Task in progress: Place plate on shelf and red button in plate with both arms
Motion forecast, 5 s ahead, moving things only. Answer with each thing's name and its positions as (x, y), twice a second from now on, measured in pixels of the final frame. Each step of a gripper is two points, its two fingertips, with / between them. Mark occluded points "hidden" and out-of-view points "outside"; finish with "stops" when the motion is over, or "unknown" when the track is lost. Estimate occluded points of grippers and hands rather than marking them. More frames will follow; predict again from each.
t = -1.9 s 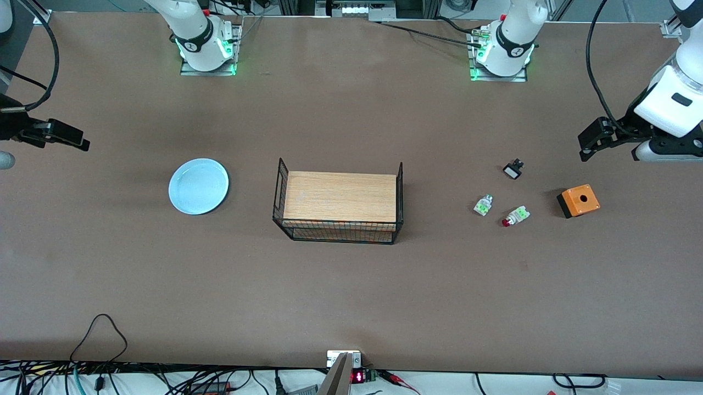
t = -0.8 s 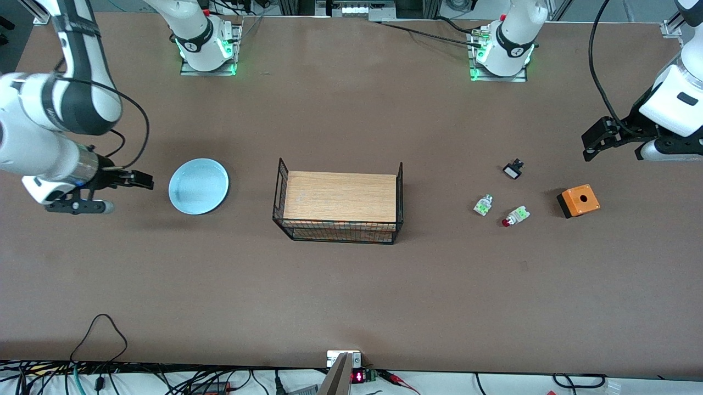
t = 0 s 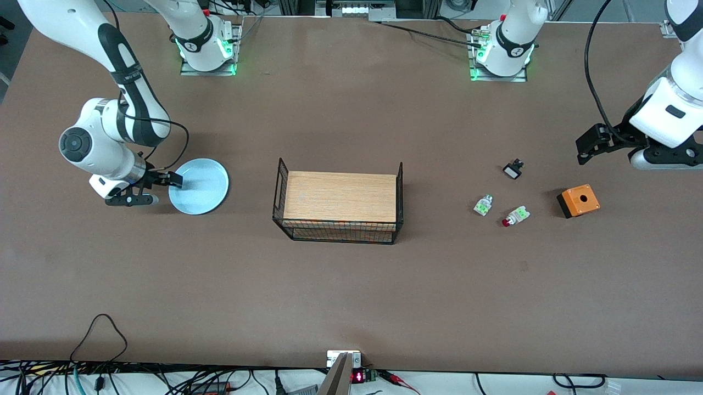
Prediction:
light blue plate: (199, 185) (199, 185) (200, 185) (195, 182) (184, 169) (229, 155) (269, 152) (299, 167) (329, 181) (342, 188) (345, 190)
robot's left gripper: (580, 161)/(627, 160) (566, 165)/(610, 165) (565, 169)/(610, 169) (565, 168)/(610, 168) (565, 165)/(609, 165) (562, 164)/(607, 165) (562, 164)/(607, 164) (556, 160)/(600, 161) (554, 158)/(598, 159) (551, 157)/(595, 159) (538, 168)/(579, 170)
robot's right gripper: (151, 186)/(178, 185) (160, 190)/(183, 189) (172, 190)/(175, 190) (165, 182)/(166, 182) (139, 164)/(140, 164) (163, 141)/(164, 141) (257, 126)/(258, 127) (306, 143)/(307, 144) (315, 162)/(315, 162) (316, 169)/(317, 169) (295, 164)/(311, 179)

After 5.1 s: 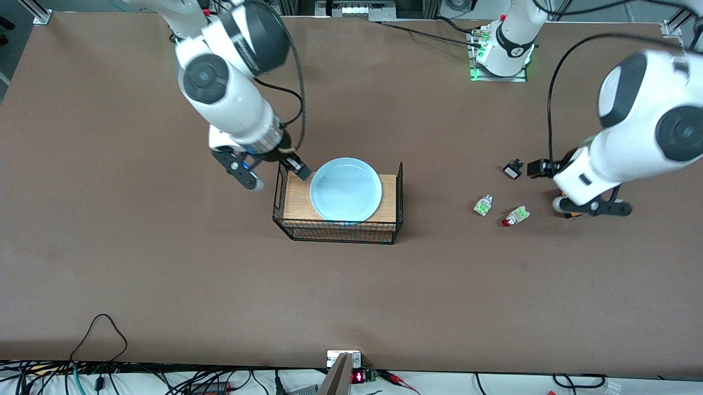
red button with green-white body: (516, 216) (516, 216) (516, 216) (516, 216) (516, 216) hidden hidden hidden hidden (342, 190) (342, 190)
robot's left gripper: (533, 174)/(573, 177) (515, 204)/(544, 222) (508, 205)/(531, 225) (505, 207)/(522, 225) (508, 213)/(517, 223) (491, 198)/(503, 208) (408, 158)/(423, 167) (337, 173)/(351, 179) (333, 179)/(351, 186) (346, 185)/(380, 195) (436, 198)/(477, 199)
robot's right gripper: (285, 157)/(305, 175) (191, 141)/(220, 164) (90, 166)/(127, 178) (54, 176)/(94, 182) (46, 176)/(85, 179) (52, 166)/(92, 169) (57, 164)/(95, 168) (53, 153)/(91, 157) stops

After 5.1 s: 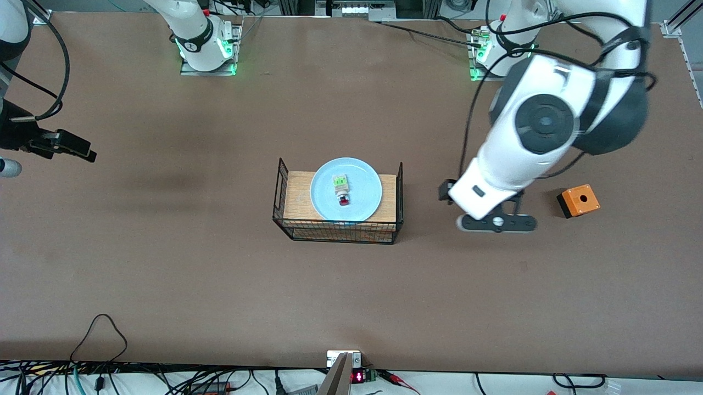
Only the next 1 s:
robot's left gripper: (451, 200)/(492, 201) (518, 182)/(564, 186) (584, 139)/(632, 142)

